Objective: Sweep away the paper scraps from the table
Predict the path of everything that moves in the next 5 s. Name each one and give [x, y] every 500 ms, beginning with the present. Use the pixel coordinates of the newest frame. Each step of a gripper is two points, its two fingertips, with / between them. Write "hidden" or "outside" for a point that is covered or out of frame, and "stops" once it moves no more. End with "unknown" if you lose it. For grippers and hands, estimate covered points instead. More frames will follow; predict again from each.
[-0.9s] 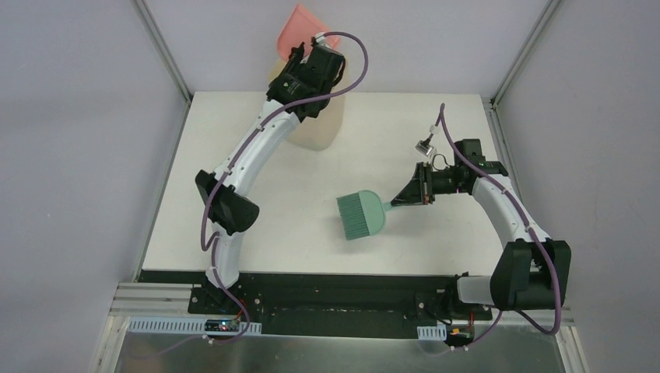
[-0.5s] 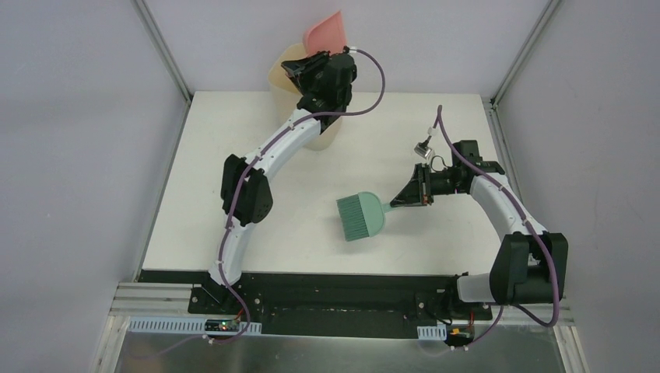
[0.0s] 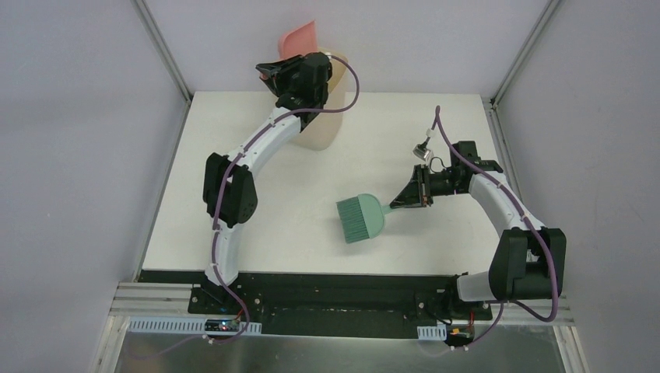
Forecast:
pink dustpan: [295, 47] [299, 46] [307, 59] [296, 35] [288, 53] [278, 119] [275, 184] [287, 198] [294, 204] stops
green hand brush: [366, 216] [367, 216] [368, 214] [369, 213] [372, 211] [384, 204] [404, 204] [416, 217] [418, 221] stops
robot's left gripper: [260, 64]/[262, 70] [256, 54]/[257, 61] [264, 58]/[263, 65] [252, 54]/[254, 61] [259, 87]/[266, 92] [257, 170]/[264, 172] [251, 221]/[259, 223] [273, 226]/[279, 227] [270, 235]/[299, 241] [260, 172]/[293, 183] [238, 186]/[271, 191]
robot's right gripper: [391, 205]/[392, 205] [392, 205]/[392, 205] [394, 203]/[394, 203] [396, 202]/[396, 202] [398, 200]/[398, 201] [408, 197]/[409, 197] [429, 190]/[430, 190] [437, 206]/[438, 207] [441, 212]/[462, 218] [457, 169]/[484, 174] [439, 166]/[461, 174]

